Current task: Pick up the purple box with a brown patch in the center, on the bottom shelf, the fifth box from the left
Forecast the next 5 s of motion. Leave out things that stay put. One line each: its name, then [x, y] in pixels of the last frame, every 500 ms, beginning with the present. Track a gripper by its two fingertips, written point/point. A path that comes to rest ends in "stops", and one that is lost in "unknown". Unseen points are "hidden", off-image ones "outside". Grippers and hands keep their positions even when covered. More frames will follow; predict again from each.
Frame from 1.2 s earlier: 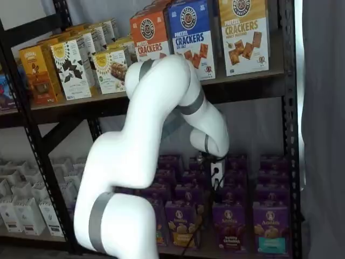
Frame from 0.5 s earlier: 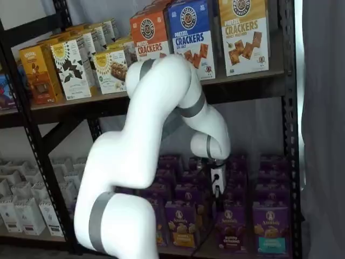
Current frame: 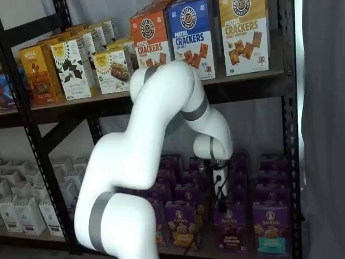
purple Bunny Grahams box with brown patch: [230, 227] [230, 227] [230, 227] [230, 227] [230, 227] [229, 227] [227, 227] [219, 226] [209, 226] [197, 224] [184, 221]
gripper: [222, 209]/[224, 193] [224, 213]/[226, 197] [225, 218]/[227, 202] [226, 219]/[228, 206] [226, 217]/[227, 209] [226, 218]/[227, 211] [226, 218]/[226, 212] [216, 215]/[217, 209] [206, 217]/[207, 210] [195, 217]/[196, 210] [180, 215]/[182, 208]

